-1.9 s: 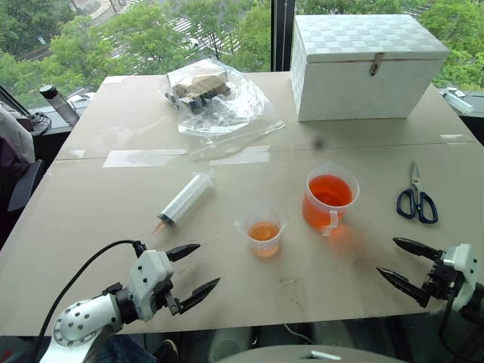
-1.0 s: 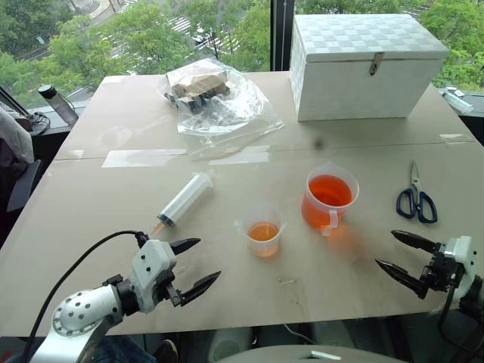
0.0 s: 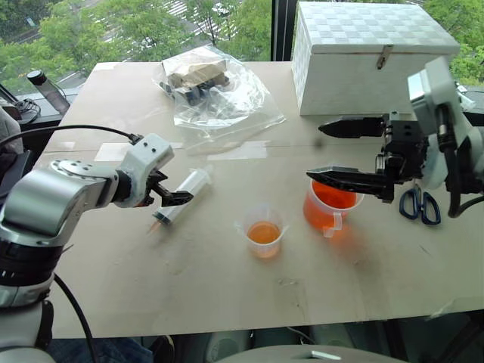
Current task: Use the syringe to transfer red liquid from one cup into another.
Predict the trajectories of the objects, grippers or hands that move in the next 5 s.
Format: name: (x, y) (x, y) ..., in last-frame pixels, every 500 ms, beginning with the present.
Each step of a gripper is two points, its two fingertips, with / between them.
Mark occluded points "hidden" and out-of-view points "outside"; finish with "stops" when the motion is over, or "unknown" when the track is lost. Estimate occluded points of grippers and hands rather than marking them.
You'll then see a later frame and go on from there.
clear plastic syringe: (184, 200) (184, 200) (184, 200) (185, 188) (222, 131) (293, 70) (339, 102) (363, 128) (364, 139) (360, 148) (359, 142)
left gripper: (168, 177)/(194, 197) (184, 168)/(203, 191) (189, 166)/(206, 190) (191, 161)/(207, 181) (225, 109)/(239, 124) (292, 51)/(309, 67) (340, 84)/(355, 105) (368, 110)/(379, 132) (369, 122)/(380, 144) (365, 132)/(375, 154) (364, 129)/(373, 150)
right gripper: (318, 128)/(306, 172) (318, 144)/(306, 185) (321, 145)/(305, 185) (321, 151)/(306, 191) (350, 105)/(333, 138) (386, 35)/(363, 54) (400, 45)/(374, 63) (413, 70)/(386, 93) (398, 88)/(387, 102) (389, 107)/(382, 116) (388, 99)/(382, 108)

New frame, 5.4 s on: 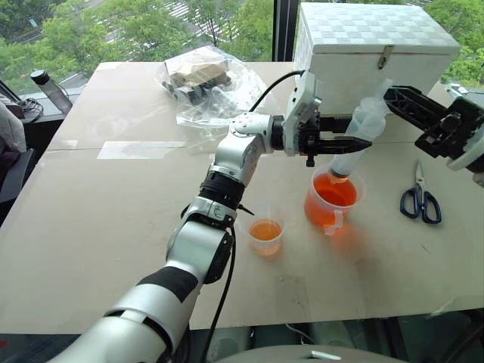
clear plastic syringe: (359, 134) (366, 135) (379, 118) (367, 99) (315, 89) (292, 137) (287, 158) (281, 175) (279, 178) (278, 178) (276, 183)
left gripper: (363, 123)/(372, 144) (367, 125)/(376, 147) (380, 107)/(390, 131) (368, 88)/(380, 112) (312, 84)/(330, 108) (291, 128)/(304, 150) (287, 148)/(298, 172) (284, 163)/(293, 185) (281, 164)/(291, 187) stops
right gripper: (389, 88)/(383, 96) (398, 97)/(392, 107) (425, 122)/(415, 131) (434, 139)/(421, 148) (420, 134)/(404, 145) (390, 90)/(380, 104) (331, 101)/(322, 119) (302, 110)/(295, 131) (299, 120)/(293, 141) (301, 127)/(296, 134) (300, 137)/(295, 143)

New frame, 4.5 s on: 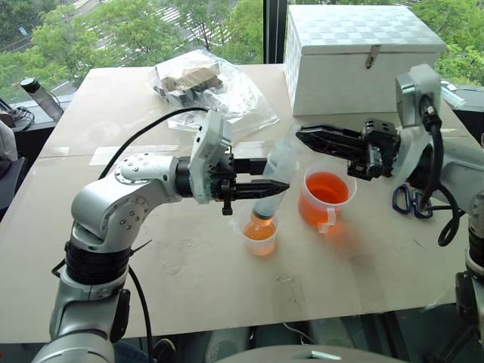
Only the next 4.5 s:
clear plastic syringe: (278, 178) (276, 183) (275, 187) (278, 169) (284, 151) (284, 152) (288, 144) (326, 166) (363, 187) (380, 202)
left gripper: (280, 164)/(290, 186) (281, 166)/(290, 187) (281, 168)/(290, 189) (281, 151)/(293, 171) (283, 136)/(297, 155) (284, 138)/(299, 154) (275, 124)/(286, 161) (238, 154)/(252, 188) (202, 185)/(219, 215) (190, 197)/(210, 225)
right gripper: (301, 127)/(296, 134) (300, 137)/(295, 143) (300, 146)/(294, 153) (306, 165)/(299, 182) (281, 172)/(269, 195) (278, 163)/(262, 175) (284, 157)/(268, 169) (328, 171)/(309, 182) (371, 184)/(350, 195) (394, 188)/(373, 199)

